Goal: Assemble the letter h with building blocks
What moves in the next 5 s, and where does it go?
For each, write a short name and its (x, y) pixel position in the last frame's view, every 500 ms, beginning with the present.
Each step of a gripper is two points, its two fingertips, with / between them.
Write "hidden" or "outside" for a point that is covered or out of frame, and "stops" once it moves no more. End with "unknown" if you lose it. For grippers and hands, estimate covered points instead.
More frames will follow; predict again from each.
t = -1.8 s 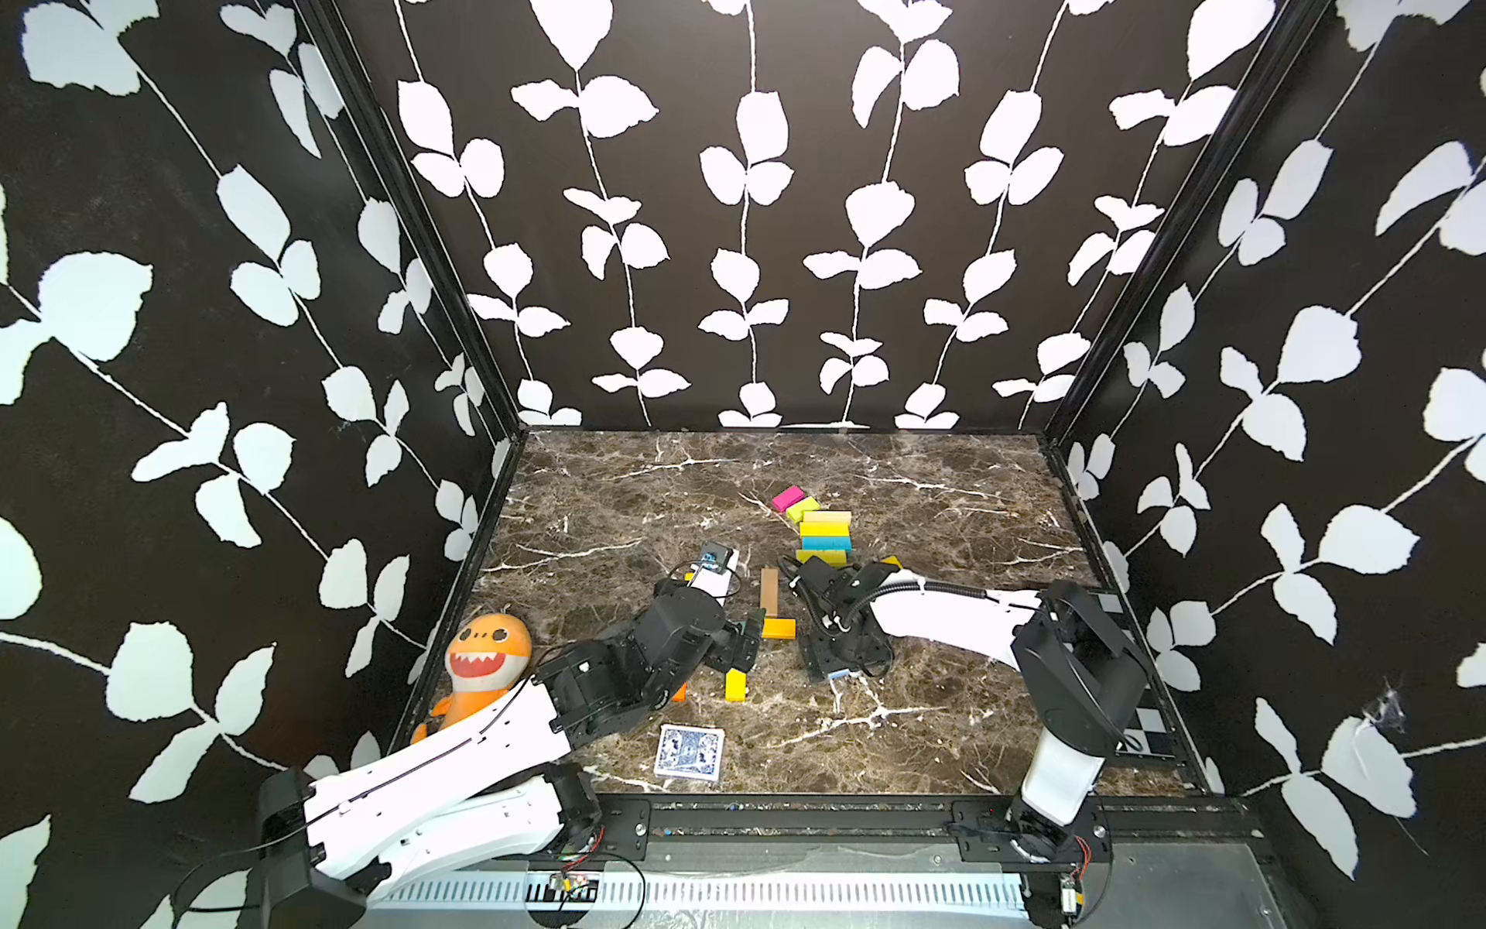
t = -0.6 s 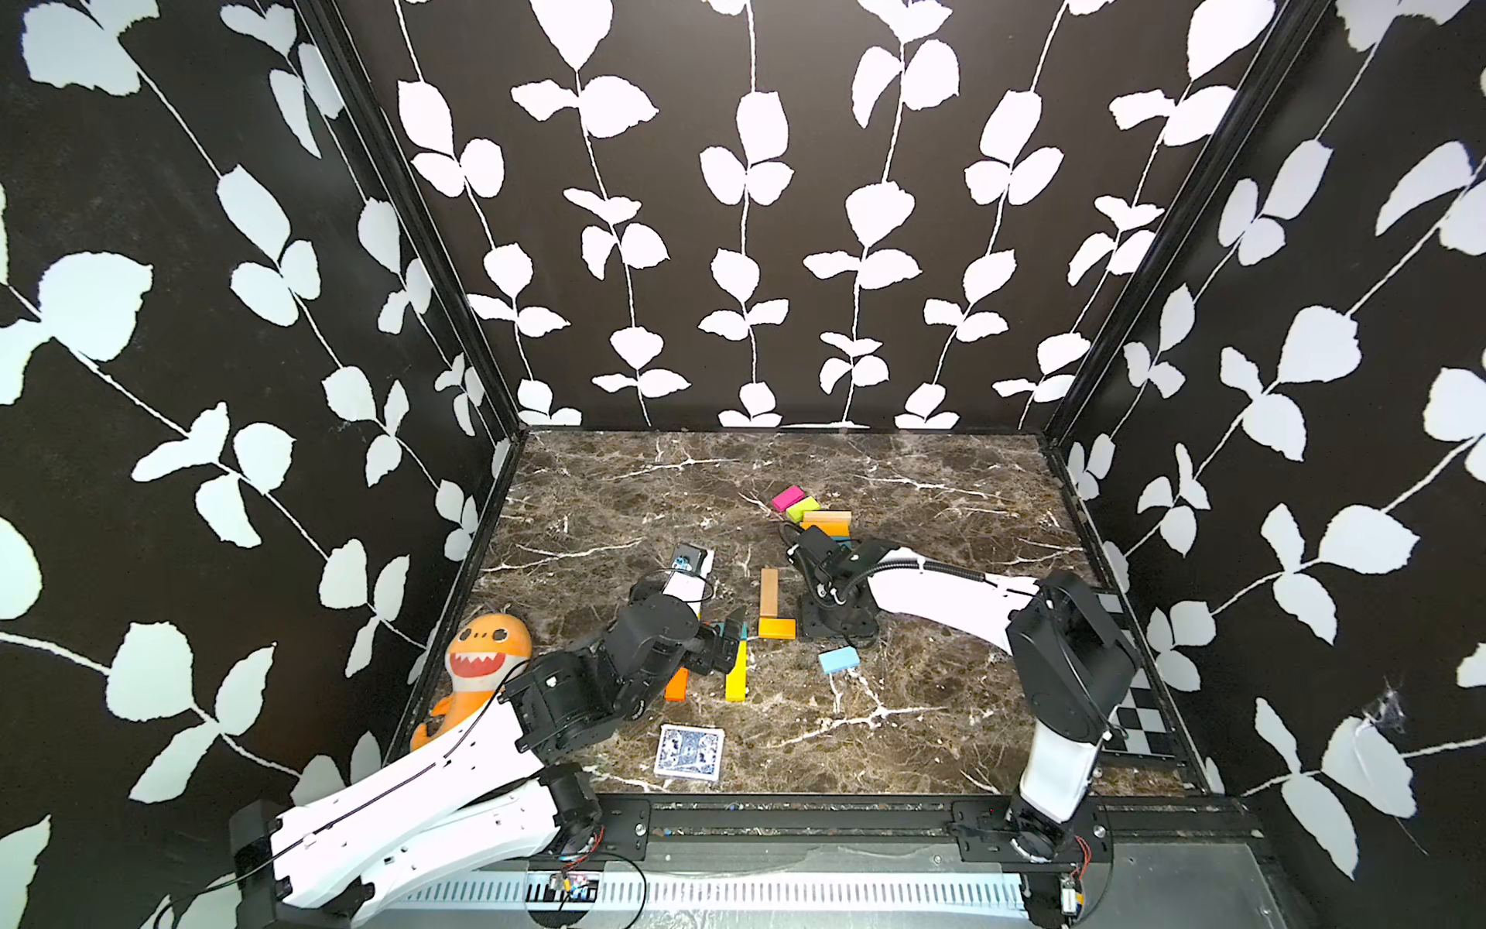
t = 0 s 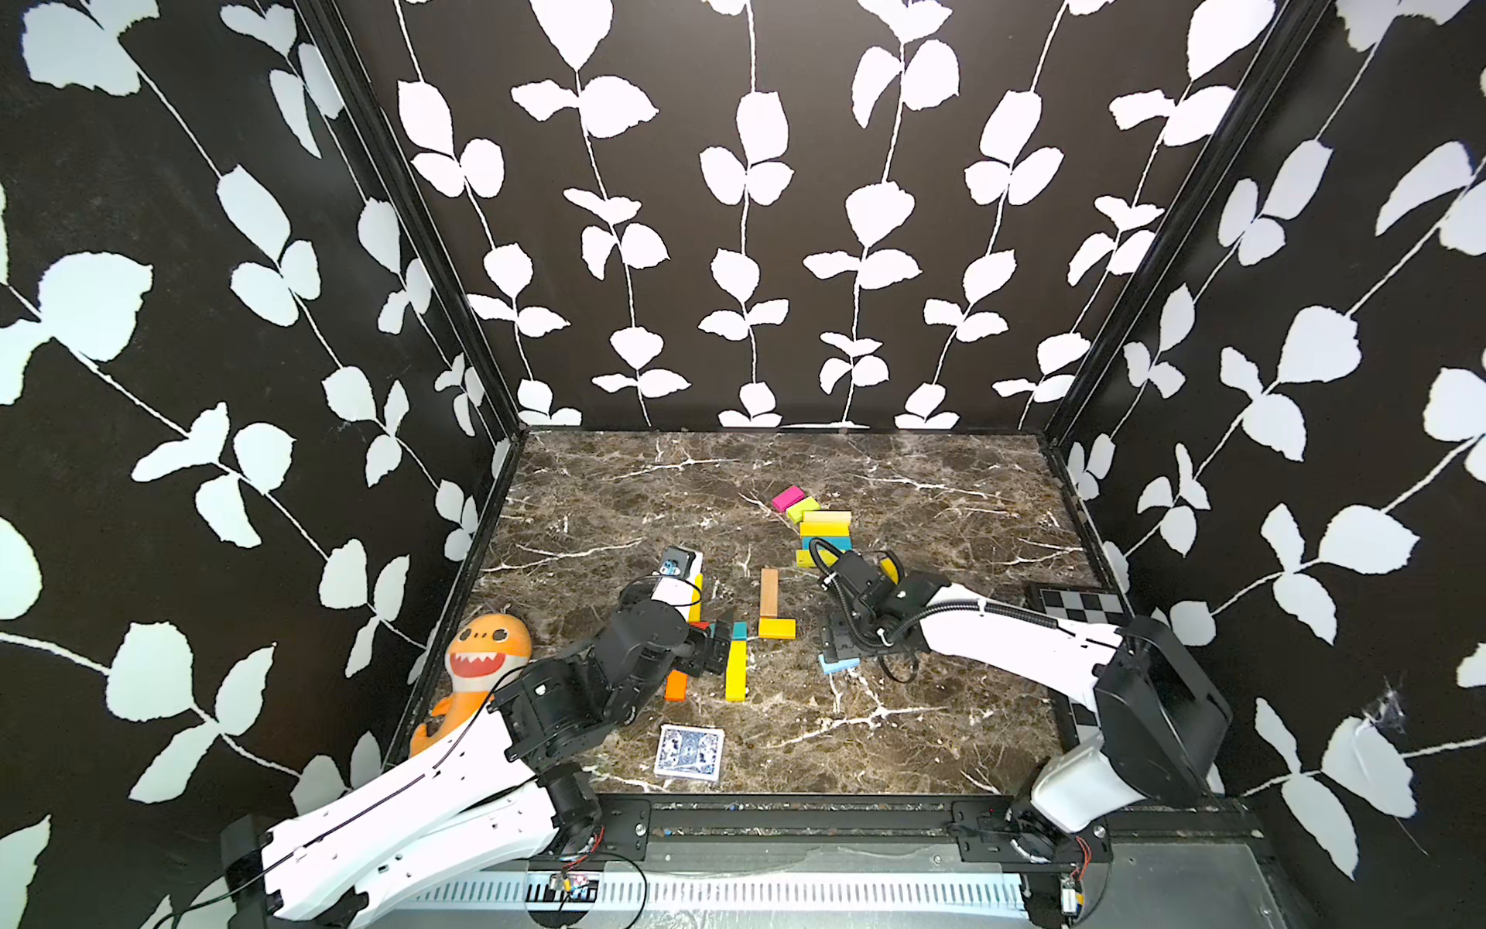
light blue block: (838, 662) hidden hidden hidden hidden hidden hidden hidden (817, 627) stops
robot's right gripper: (826, 642)/(873, 638) (814, 664)/(861, 656) (823, 665)/(858, 659) (819, 653)/(850, 649) (798, 630)/(830, 629) (799, 630)/(831, 630) (798, 626)/(830, 626) (796, 622)/(836, 623) (809, 600)/(849, 608) (799, 623)/(836, 632) (793, 623)/(829, 633)

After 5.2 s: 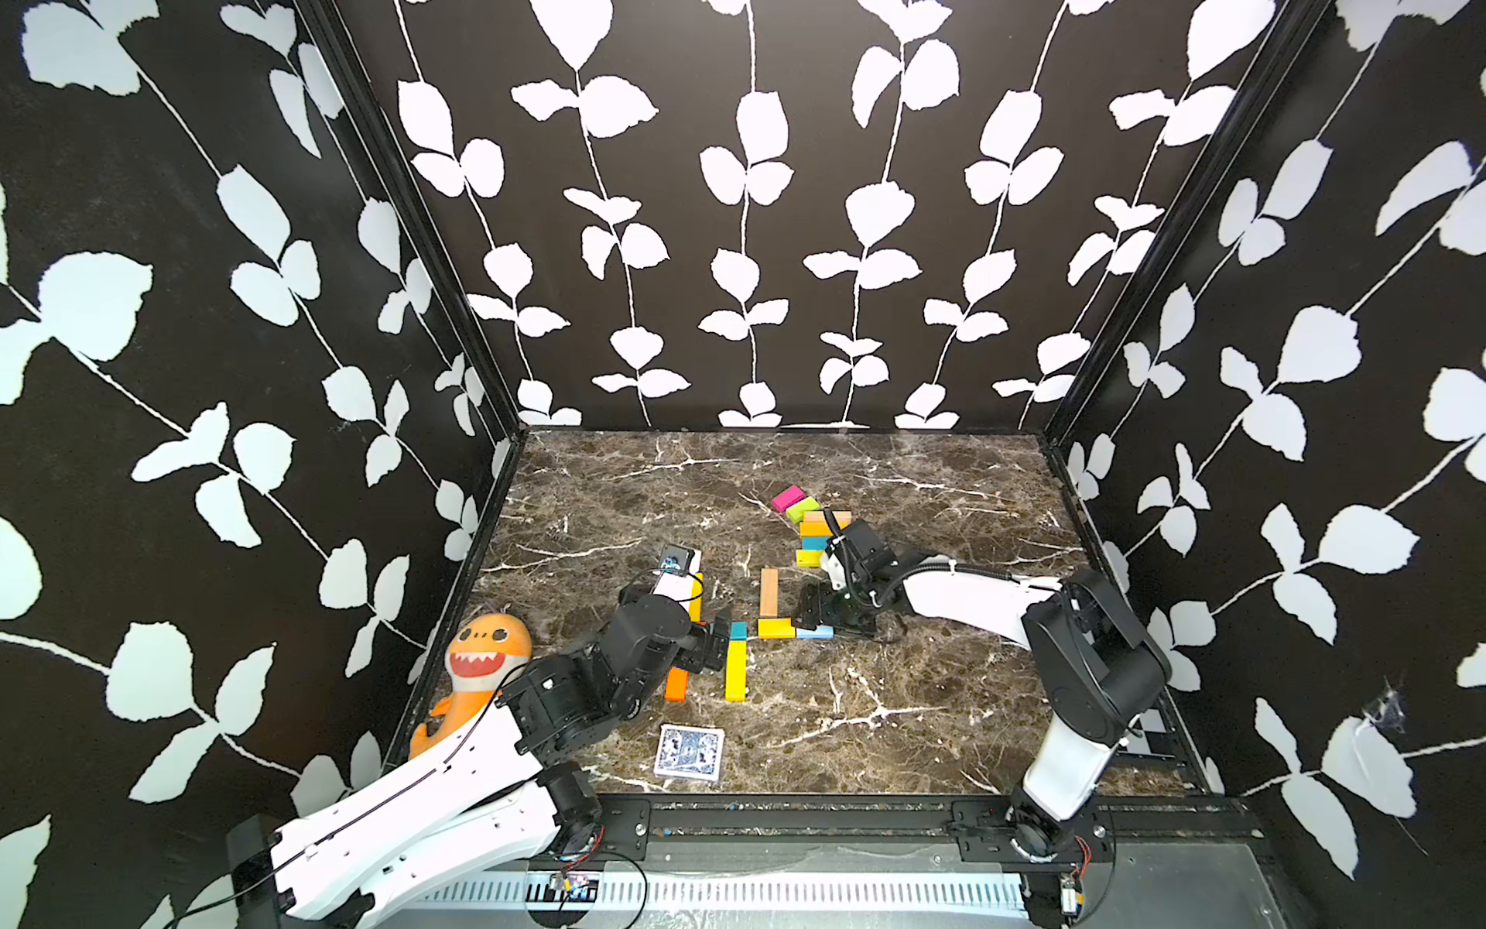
long yellow block: hidden hidden (901, 581) (901, 581) (899, 582) (899, 585) (863, 608) (817, 649) (771, 694) (764, 683) (768, 679)
robot's left gripper: (667, 589)/(730, 608) (669, 590)/(731, 609) (673, 592)/(734, 612) (674, 592)/(735, 612) (673, 592)/(734, 611) (672, 593)/(734, 613) (668, 592)/(730, 611) (654, 594)/(716, 609) (641, 591)/(704, 604) stops
robot's right gripper: (792, 623)/(828, 632) (791, 622)/(827, 632) (849, 580)/(887, 587) (878, 578)/(914, 581) (888, 585)/(906, 587) (888, 586)/(902, 587) (856, 598)/(871, 598) (784, 690)/(800, 687) (759, 697)/(775, 697) (753, 685)/(769, 686) (758, 681)/(774, 681)

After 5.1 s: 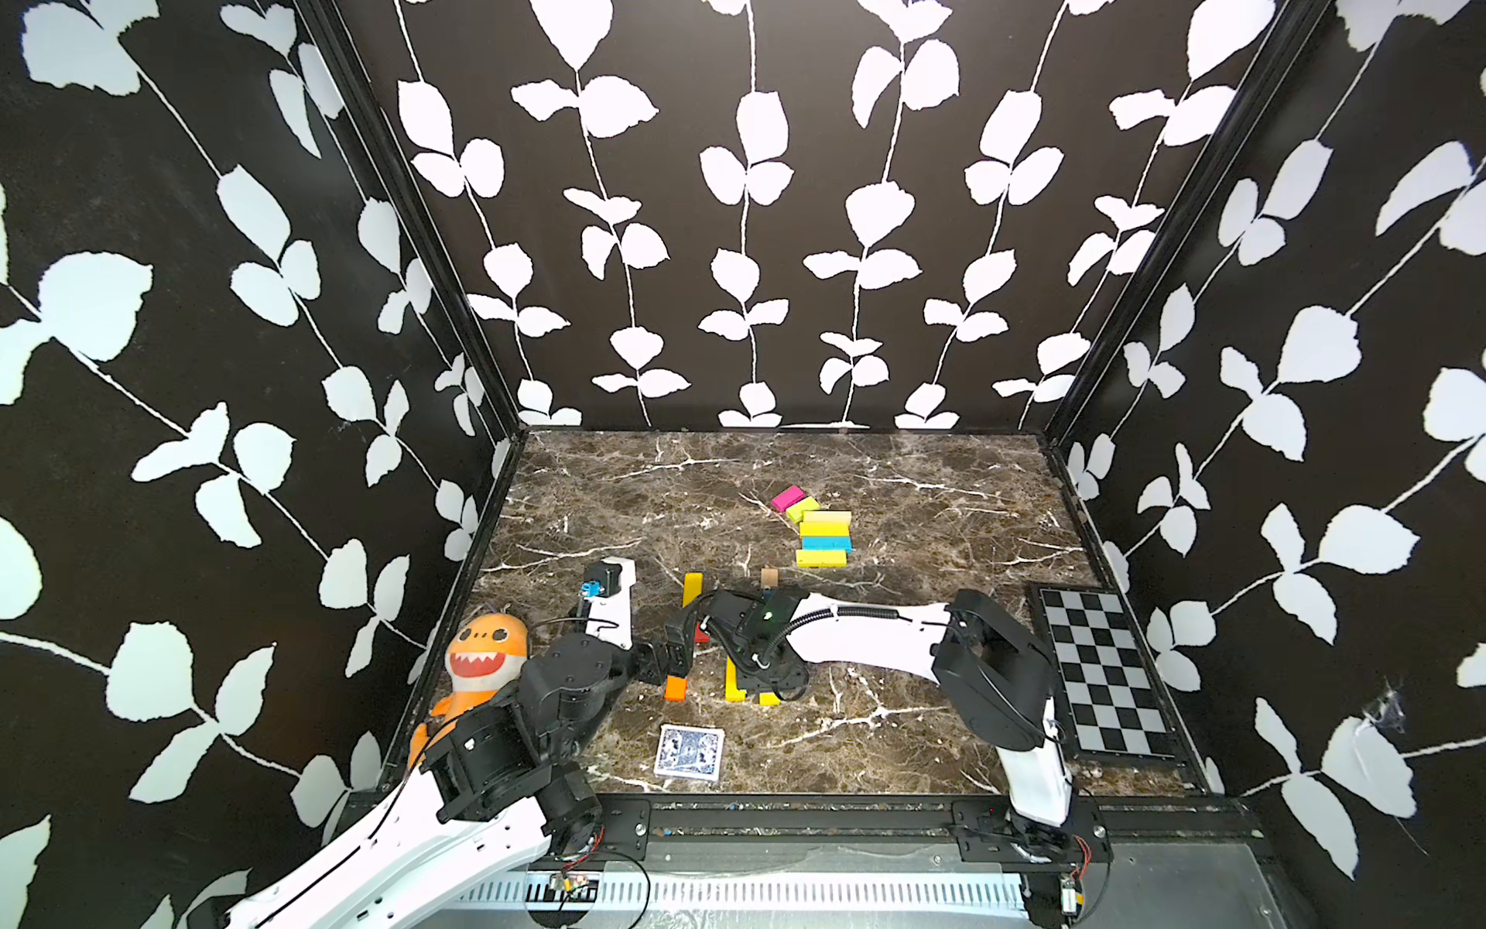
robot's left gripper: (634, 591)/(697, 603) (634, 593)/(697, 605) (633, 594)/(697, 606) (634, 594)/(697, 606) (634, 594)/(697, 607) (635, 594)/(698, 607) (637, 595)/(700, 608) (654, 608)/(714, 624) (669, 616)/(727, 632) (679, 616)/(737, 634) (681, 616)/(739, 634)
robot's right gripper: (759, 681)/(774, 682) (761, 675)/(776, 675) (760, 672)/(775, 672) (760, 670)/(776, 671) (757, 668)/(781, 669) (751, 665)/(786, 665) (747, 642)/(784, 642) (778, 561)/(812, 564) (807, 544)/(844, 554) (803, 544)/(843, 554) (794, 529)/(831, 540)

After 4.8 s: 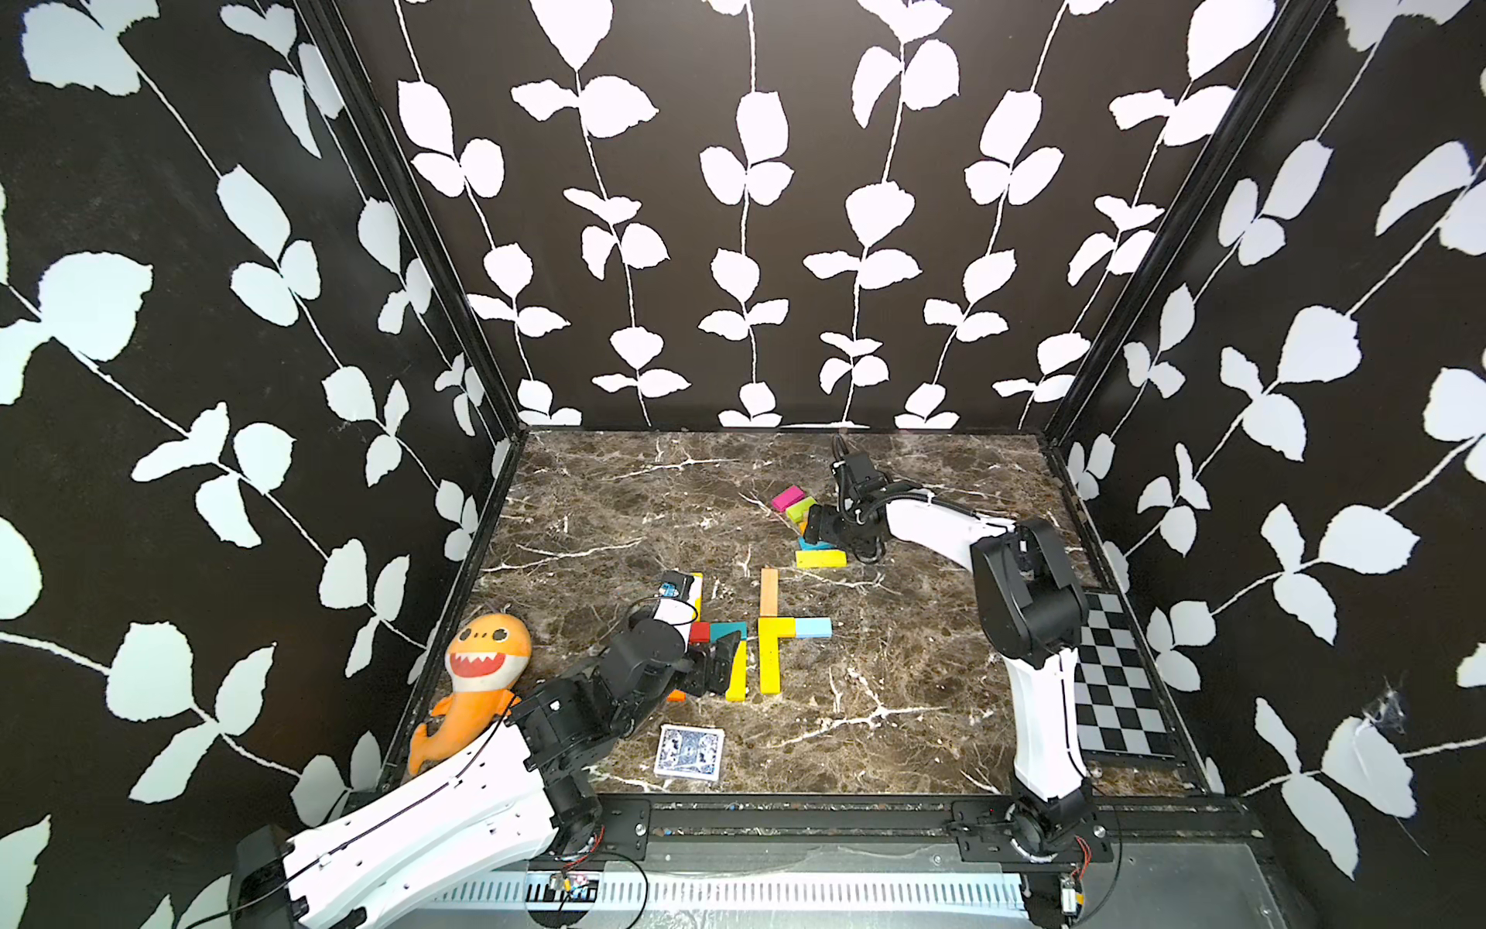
long pale yellow block: (820, 557) (818, 567) (818, 574) (820, 575) (823, 572) (827, 582) (831, 640) (833, 694) (830, 684) (828, 674) (827, 670)
robot's right gripper: (803, 535)/(840, 547) (788, 538)/(823, 546) (793, 577)/(823, 577) (811, 581)/(826, 579) (813, 577)/(826, 576) (821, 568)/(835, 567) (828, 638)/(844, 636) (821, 697)/(837, 696) (819, 689)/(834, 689) (816, 677)/(831, 677) (817, 674)/(832, 674)

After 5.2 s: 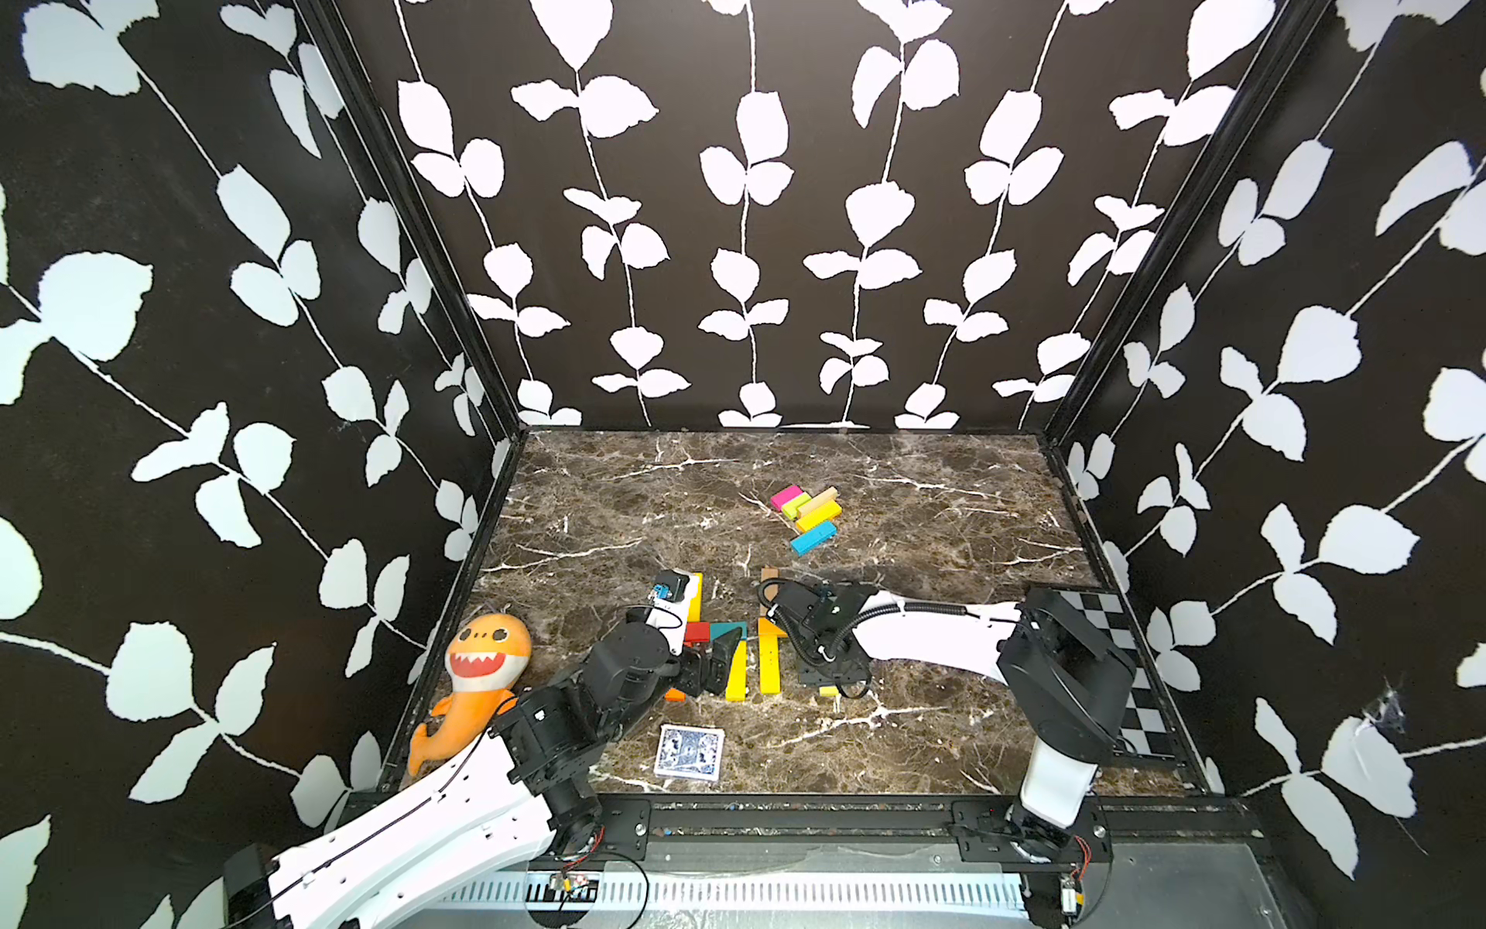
robot's right gripper: (817, 674)/(832, 674) (817, 669)/(832, 670) (812, 666)/(838, 667) (804, 660)/(841, 661) (787, 624)/(829, 624) (755, 591)/(789, 599) (746, 586)/(779, 594) (743, 579)/(774, 588) (770, 536)/(805, 543) (793, 546)/(831, 557) (786, 533)/(822, 543)

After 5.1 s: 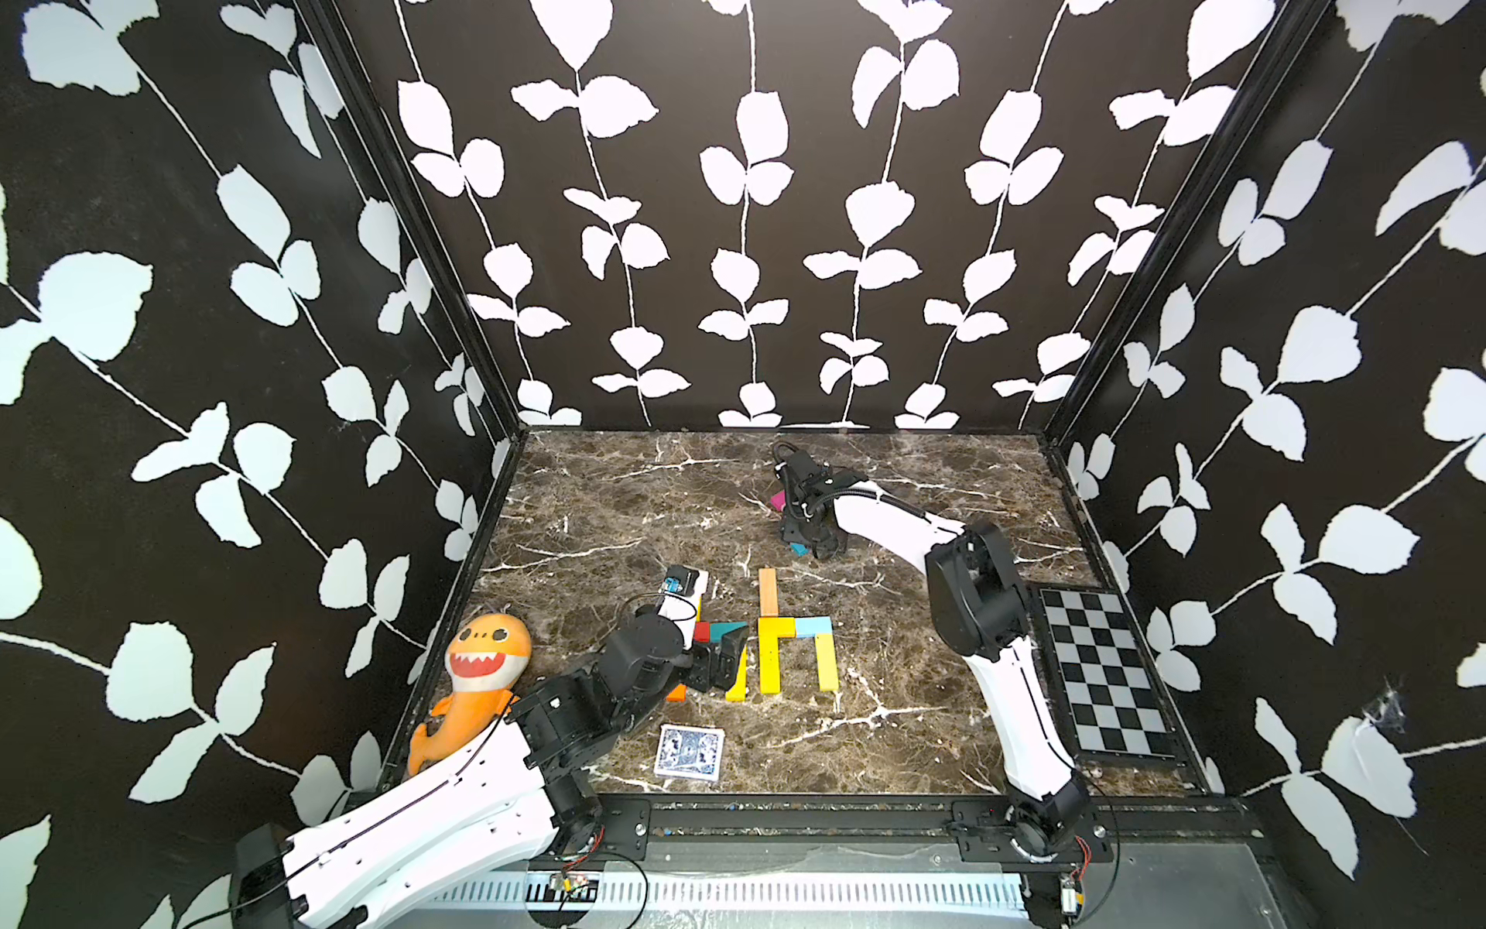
long teal block: (813, 539) (838, 553) (861, 571) (855, 582) stops
robot's right gripper: (789, 536)/(825, 545) (831, 555)/(844, 557) (849, 577)/(862, 577) (838, 585)/(851, 585) (838, 591)/(855, 591) (824, 572)/(859, 574) (791, 518)/(825, 528) (789, 519)/(824, 530) (801, 522)/(826, 528) (831, 527)/(863, 536) (757, 468)/(789, 472)

